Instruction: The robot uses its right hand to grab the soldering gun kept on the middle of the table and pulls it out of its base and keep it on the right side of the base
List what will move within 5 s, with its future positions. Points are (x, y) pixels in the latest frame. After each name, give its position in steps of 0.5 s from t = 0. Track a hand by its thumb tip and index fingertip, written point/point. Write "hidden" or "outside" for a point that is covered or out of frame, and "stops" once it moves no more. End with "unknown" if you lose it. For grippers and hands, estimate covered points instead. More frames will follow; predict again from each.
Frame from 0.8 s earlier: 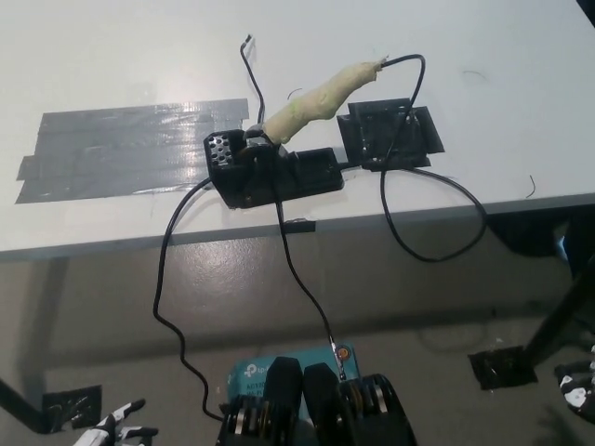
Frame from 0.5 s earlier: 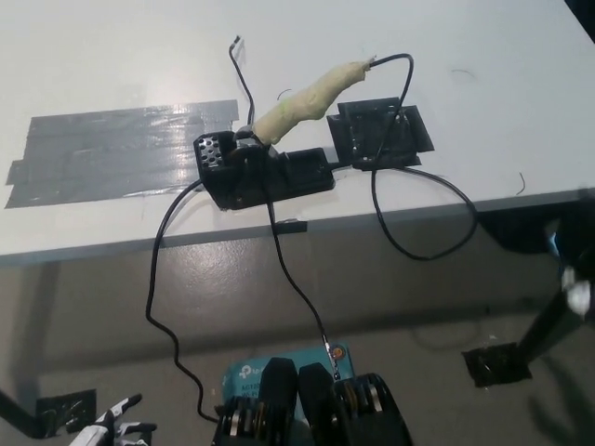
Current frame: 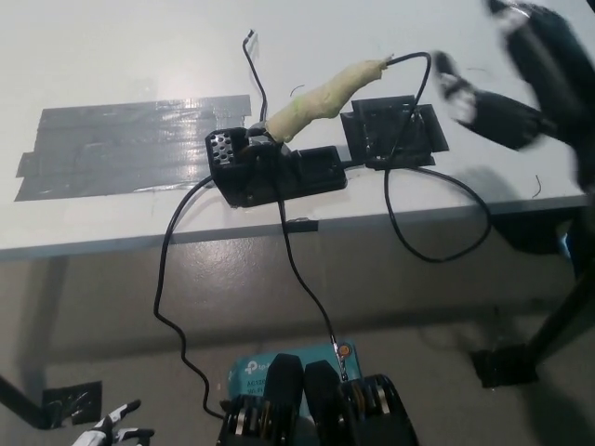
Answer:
soldering iron with yellow wrapped handle: (320, 100) (318, 100) (317, 100) (318, 101) (322, 102) (321, 103) (322, 105) (325, 105) (367, 63) (396, 74) (419, 101)
left robot hand: (153, 432)/(139, 402) (153, 433)/(139, 401) (156, 431)/(144, 401) (160, 432)/(152, 405) (166, 439)/(163, 417) (167, 440)/(165, 418) (165, 444)/(163, 419) (164, 444)/(162, 421) (162, 444)/(160, 424) stops
right robot hand: (439, 54)/(485, 0) (316, 43)/(297, 0) (327, 108)/(292, 50) (343, 156)/(296, 87) (367, 135)/(328, 73) (364, 122)/(326, 64) (361, 116)/(332, 75) (365, 111)/(343, 81) (426, 73)/(407, 40) (452, 92)/(441, 59) (464, 132)/(458, 95)

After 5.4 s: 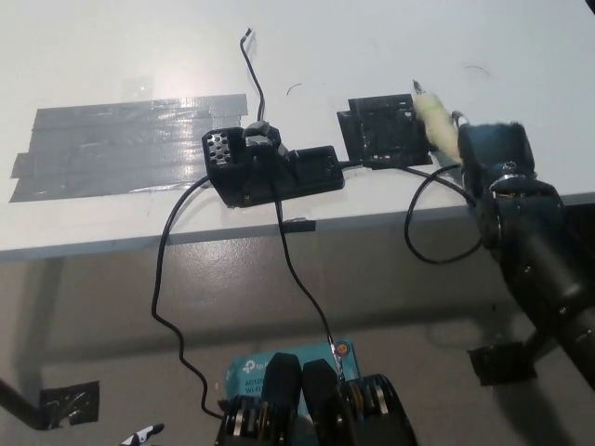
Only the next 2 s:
soldering iron with yellow wrapped handle: (440, 128) (438, 137) (440, 140) (446, 142) (448, 142)
left robot hand: (164, 444)/(164, 427) (164, 444)/(164, 428) (163, 444)/(163, 437) (164, 444)/(164, 444) (167, 444)/(168, 443)
right robot hand: (466, 178)/(456, 125) (468, 203)/(456, 145) (478, 205)/(462, 137) (510, 177)/(498, 99) (542, 156)/(537, 73)

